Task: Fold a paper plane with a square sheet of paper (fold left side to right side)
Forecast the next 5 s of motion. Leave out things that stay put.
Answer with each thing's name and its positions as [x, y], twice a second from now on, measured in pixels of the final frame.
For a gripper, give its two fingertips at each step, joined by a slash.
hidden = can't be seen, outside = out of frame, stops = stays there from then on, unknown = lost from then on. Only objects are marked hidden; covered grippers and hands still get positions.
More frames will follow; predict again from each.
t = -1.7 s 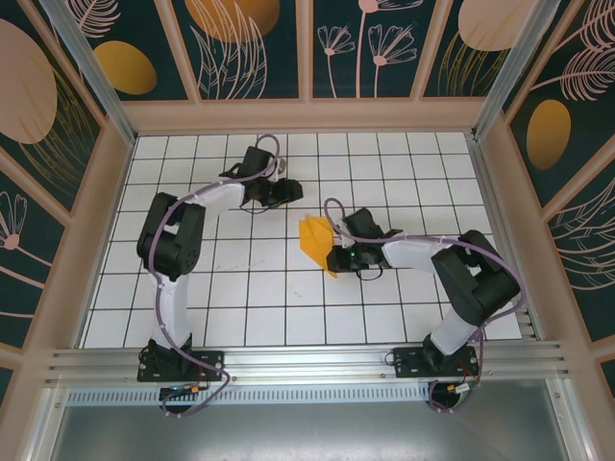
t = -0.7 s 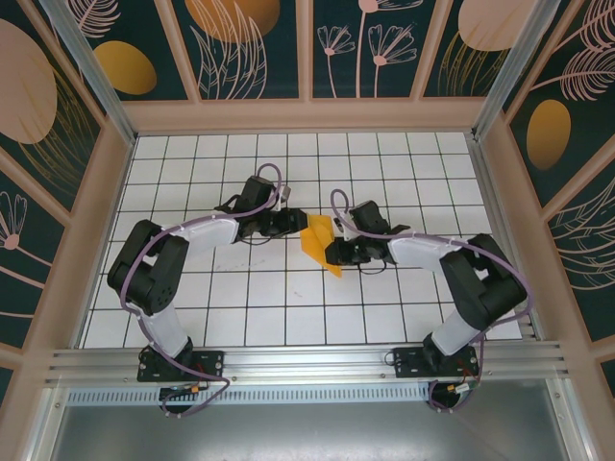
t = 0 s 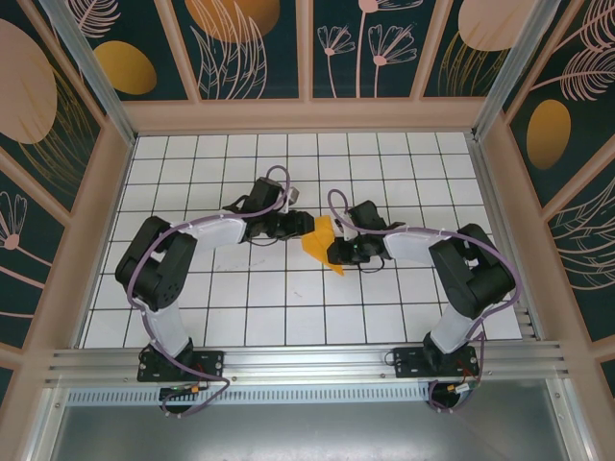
orange folded paper: [321, 242] [323, 241] [324, 241] [323, 241] [322, 240] [323, 240] [324, 240] [325, 240] [325, 240] [328, 226] [338, 184]
robot's left gripper: [304, 231]/[314, 228] [319, 234]/[329, 231] [320, 236]/[330, 233] [318, 234]/[330, 231] [301, 217]/[314, 215] [278, 204]/[292, 201] [287, 224]/[299, 219] [306, 233]/[318, 228] [319, 228]/[326, 225] [325, 217]/[326, 217] [334, 166]/[335, 166]
robot's right gripper: [329, 258]/[333, 258] [332, 258]/[336, 258] [333, 259]/[336, 259] [333, 258]/[336, 258] [334, 257]/[336, 257] [332, 246]/[339, 247] [334, 237]/[345, 238] [338, 241]/[340, 242] [339, 240]/[342, 241] [352, 228]/[364, 232] [353, 222]/[359, 223]

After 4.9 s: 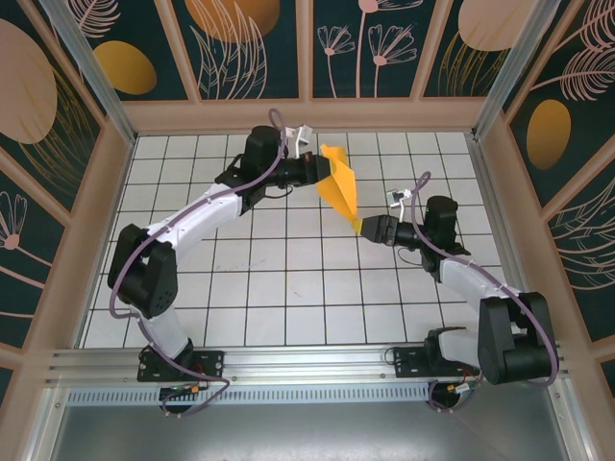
orange folded paper: [337, 183] [340, 188] [342, 192] [338, 195] [325, 221] [319, 237] [318, 241] [318, 244] [314, 247] [316, 250] [320, 252]
robot's left gripper: [333, 168]/[334, 168] [337, 172]/[338, 171] [332, 180]/[337, 179] [257, 175]/[274, 173] [208, 191]/[230, 185] [201, 193]/[225, 185] [234, 206]/[254, 201] [294, 233]/[310, 228] [309, 238]/[313, 236] [308, 243]/[309, 243] [311, 244]/[311, 244]
robot's right gripper: [353, 224]/[361, 226] [347, 213]/[349, 213] [349, 209]/[350, 209] [338, 207]/[342, 207] [330, 234]/[334, 231] [321, 254]/[327, 242] [306, 255]/[332, 235] [347, 223]/[372, 225] [347, 229]/[370, 232] [330, 233]/[347, 235] [325, 229]/[333, 230]

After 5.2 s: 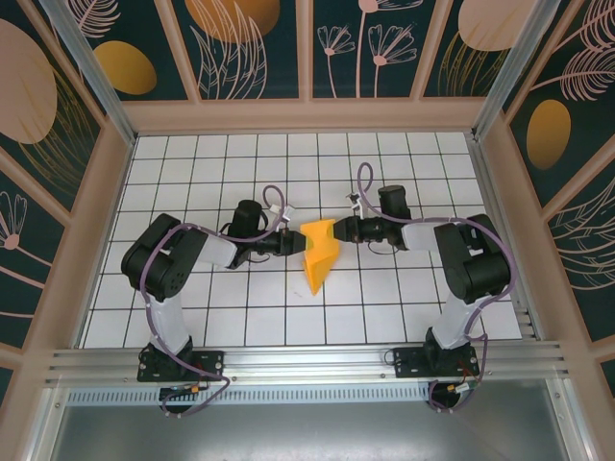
orange folded paper: [320, 252] [321, 251] [319, 249] [315, 246] [312, 246] stops
robot's left gripper: [310, 245]/[312, 244] [291, 216]/[300, 217] [300, 247]/[311, 251] [301, 258]/[313, 261] [298, 264]/[314, 270] [297, 262]/[314, 270] [300, 262]/[311, 268] [298, 258]/[313, 266] [302, 253]/[320, 266] [300, 251]/[315, 264] [304, 254]/[311, 260]

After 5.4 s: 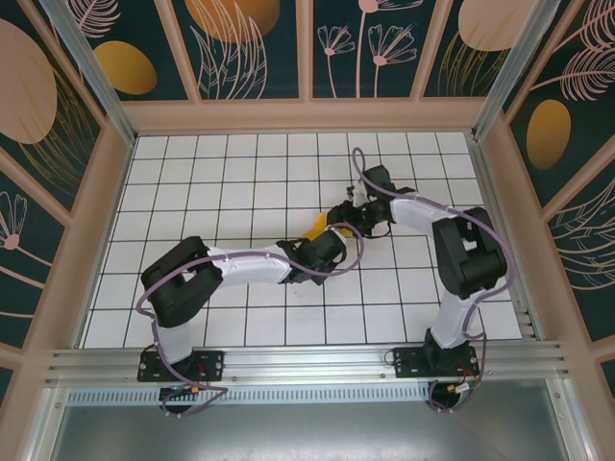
orange folded paper: [314, 242] [320, 240] [319, 238] [313, 232] [314, 230] [317, 229] [318, 228] stops
robot's left gripper: [318, 259]/[319, 259] [326, 260]/[326, 260] [323, 249]/[324, 250] [312, 242]/[313, 242] [317, 241]/[318, 241] [321, 241]/[322, 241] [322, 238]/[322, 238] [324, 234]/[324, 234] stops
robot's right gripper: [327, 225]/[338, 231] [347, 226]/[363, 235] [346, 229]/[362, 237] [335, 231]/[351, 238] [321, 227]/[337, 234] [322, 218]/[336, 226] [324, 222]/[336, 229] [336, 234]/[347, 238] [318, 254]/[327, 256] [312, 250]/[318, 252] [320, 252]/[324, 253]

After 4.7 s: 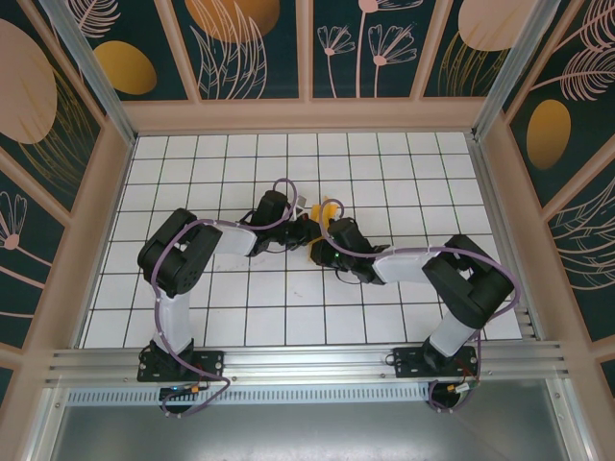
robot's right gripper: [314, 250]/[318, 251] [324, 253]/[327, 254] [322, 250]/[335, 251] [338, 233]/[350, 235] [329, 223]/[343, 227] [333, 212]/[341, 217] [330, 207]/[334, 209] [328, 208]/[331, 209] [332, 208]/[342, 213] [322, 222]/[333, 227] [321, 224]/[331, 229]

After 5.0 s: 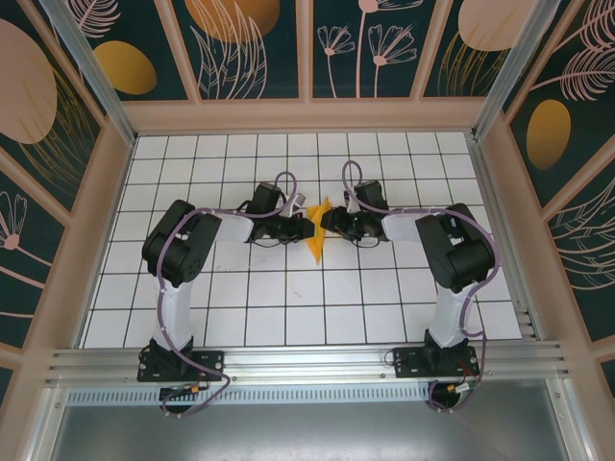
robot's left gripper: [316, 234]/[317, 233] [311, 232]/[319, 230] [304, 245]/[316, 243] [314, 247]/[326, 245] [319, 245]/[326, 245] stops
robot's right gripper: [321, 224]/[331, 229] [321, 224]/[330, 229] [321, 225]/[330, 229] [321, 225]/[330, 229] [321, 225]/[330, 229] [321, 225]/[330, 229] [323, 226]/[332, 230] [335, 230]/[345, 235] [331, 230]/[340, 235] [324, 225]/[328, 227] [319, 224]/[323, 227]

